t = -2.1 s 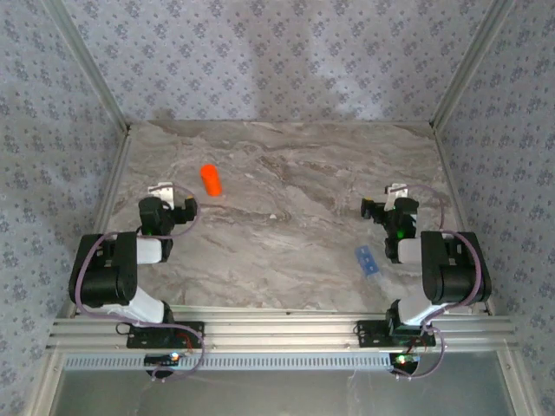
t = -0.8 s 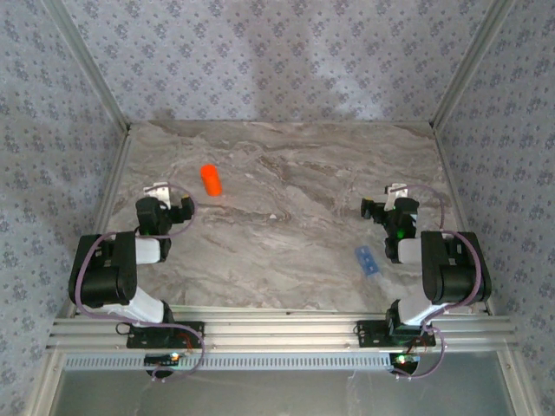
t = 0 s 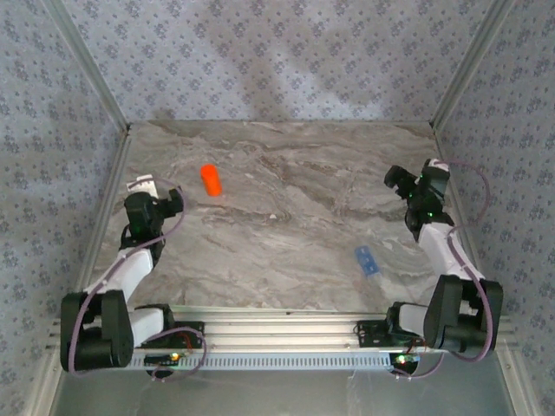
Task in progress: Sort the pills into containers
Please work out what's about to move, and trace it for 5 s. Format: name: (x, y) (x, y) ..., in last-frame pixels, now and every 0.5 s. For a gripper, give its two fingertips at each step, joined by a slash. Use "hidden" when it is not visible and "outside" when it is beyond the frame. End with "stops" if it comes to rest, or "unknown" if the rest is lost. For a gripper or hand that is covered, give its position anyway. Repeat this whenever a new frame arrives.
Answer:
blue and clear pill organizer: (369, 265) (369, 265) (369, 265) (369, 265) (368, 266) hidden hidden (296, 207) (282, 206) (278, 205) (276, 205)
robot's left gripper: (143, 195)/(173, 188) (151, 205)/(182, 196) (181, 216)/(209, 208) (195, 217)/(224, 212) (196, 218)/(225, 213) (197, 219)/(226, 214) (205, 212)/(231, 206) (234, 195)/(254, 184) (253, 192)/(270, 178) (259, 191)/(275, 176) (263, 191)/(279, 176)
robot's right gripper: (395, 171)/(421, 187) (369, 206)/(393, 218) (354, 253)/(381, 262) (354, 262)/(381, 272) (351, 262)/(372, 270) (356, 265)/(371, 270) (336, 241)/(347, 244) (289, 213)/(298, 213) (275, 213)/(284, 212) (272, 212)/(281, 211) (270, 210)/(279, 210)

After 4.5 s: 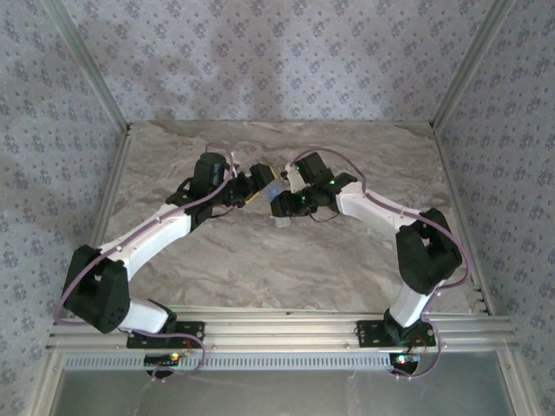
blue and clear pill organizer: (278, 205) (276, 205) (274, 205) (276, 204) (284, 211) (294, 223) (296, 229) (300, 230) (305, 225) stops
robot's left gripper: (259, 191)/(275, 176) (263, 191)/(278, 176) (265, 189)/(280, 175) (272, 187)/(288, 172) (260, 185)/(277, 170) (232, 208)/(250, 192) (230, 210)/(249, 195) (230, 209)/(249, 194) (233, 204)/(255, 193) (253, 214)/(277, 220) (260, 221)/(283, 233)
robot's right gripper: (272, 212)/(282, 211) (270, 210)/(279, 210) (268, 211)/(277, 211) (267, 210)/(277, 210) (279, 222)/(288, 222) (292, 231)/(302, 229) (289, 241)/(306, 232) (307, 247)/(328, 239) (325, 228)/(348, 228) (309, 219)/(330, 223) (307, 220)/(328, 224)

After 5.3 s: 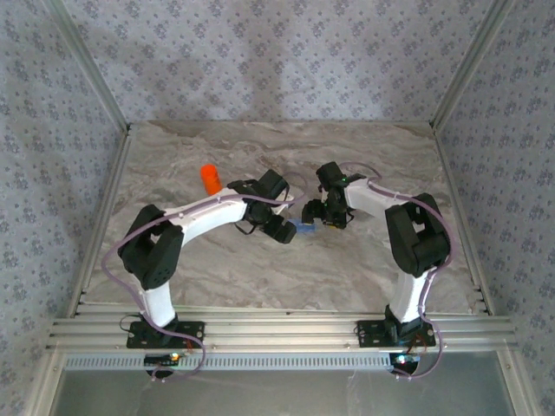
robot's left gripper: (265, 223)/(288, 236) (270, 223)/(292, 236) (267, 209)/(290, 220) (270, 202)/(292, 213) (274, 192)/(297, 203) (256, 173)/(283, 181) (196, 196)/(223, 187) (173, 203)/(195, 184) (191, 178)/(215, 168) (194, 176)/(217, 171) (201, 181)/(220, 178)
robot's right gripper: (307, 222)/(328, 226) (306, 222)/(327, 226) (306, 222)/(326, 226) (306, 223)/(326, 226) (306, 223)/(327, 227) (307, 192)/(335, 196) (272, 175)/(299, 175) (239, 171)/(262, 166) (258, 184)/(280, 183) (276, 169)/(303, 171) (304, 173)/(332, 179)

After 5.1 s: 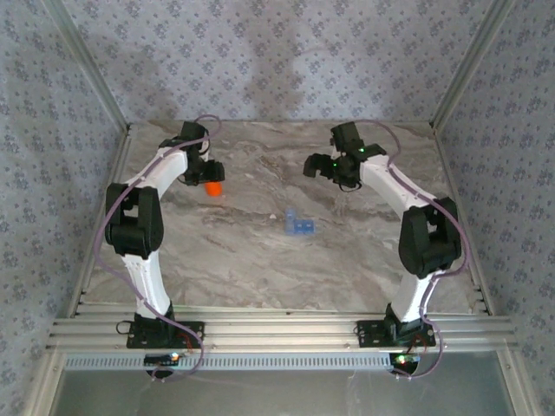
orange pill bottle: (211, 179) (223, 184) (249, 200) (254, 210) (254, 211) (255, 213) (255, 213) (255, 213) (255, 213) (255, 213) (265, 201)
robot's left gripper: (202, 181)/(219, 179) (214, 182)/(225, 181) (241, 198)/(254, 200) (246, 207)/(260, 211) (248, 210)/(262, 215) (240, 196)/(262, 200) (193, 187)/(214, 179) (188, 201)/(208, 190) (189, 202)/(210, 192) (189, 203)/(210, 192) (197, 200)/(218, 190)
robot's right gripper: (310, 172)/(337, 179) (327, 173)/(353, 184) (318, 188)/(346, 194) (345, 191)/(375, 198) (320, 194)/(347, 201) (295, 175)/(321, 179) (255, 193)/(282, 187) (242, 210)/(268, 200) (244, 213)/(268, 204) (247, 215)/(265, 209) (256, 202)/(270, 199)

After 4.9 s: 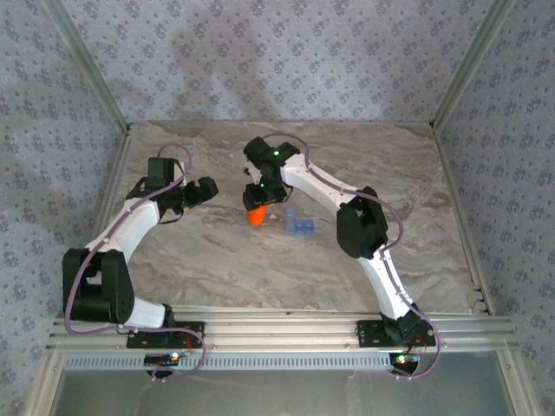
orange pill bottle: (257, 210) (297, 167) (297, 167) (291, 168) (288, 169) (288, 169) (283, 160) (277, 153) stops
robot's left gripper: (194, 201)/(215, 190) (230, 189)/(251, 190) (266, 177)/(283, 192) (272, 172)/(287, 187) (277, 172)/(289, 184) (278, 174)/(288, 184) (274, 168)/(284, 175) (272, 164)/(282, 171) stops
robot's right gripper: (252, 209)/(266, 205) (290, 163)/(304, 165) (293, 161)/(307, 164) (285, 167)/(298, 171) (279, 167)/(291, 172) (279, 167)/(292, 171) (283, 156)/(301, 168) (297, 130)/(312, 148) (274, 129)/(289, 145) (276, 138)/(281, 143) (276, 138)/(282, 145)

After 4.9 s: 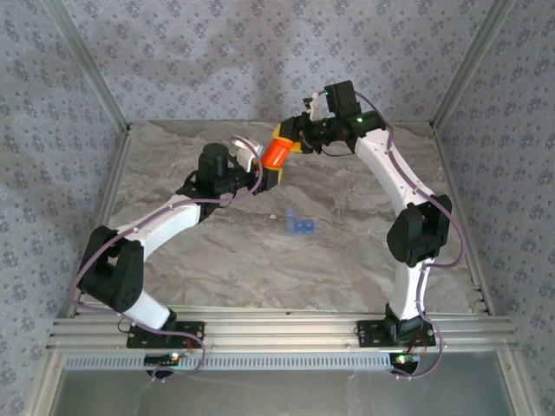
orange pill bottle: (277, 153) (279, 154) (279, 153) (278, 150) (277, 147) (277, 146) (278, 145) (277, 144) (276, 143) (276, 141) (276, 136)
robot's left gripper: (270, 163)/(281, 170) (270, 164)/(280, 172) (272, 158)/(282, 165) (268, 156)/(279, 163) (269, 155)/(280, 162) (269, 155)/(280, 162) (273, 152)/(283, 158) (267, 153)/(279, 161) (269, 152)/(281, 160) (269, 151)/(281, 158) (271, 147)/(281, 152)
robot's right gripper: (276, 138)/(282, 144) (277, 139)/(284, 146) (285, 125)/(296, 137) (292, 111)/(307, 131) (273, 125)/(288, 142) (278, 129)/(286, 138) (283, 115)/(294, 125) (293, 105)/(308, 125) (271, 120)/(285, 135) (274, 122)/(283, 131) (285, 101)/(297, 115)

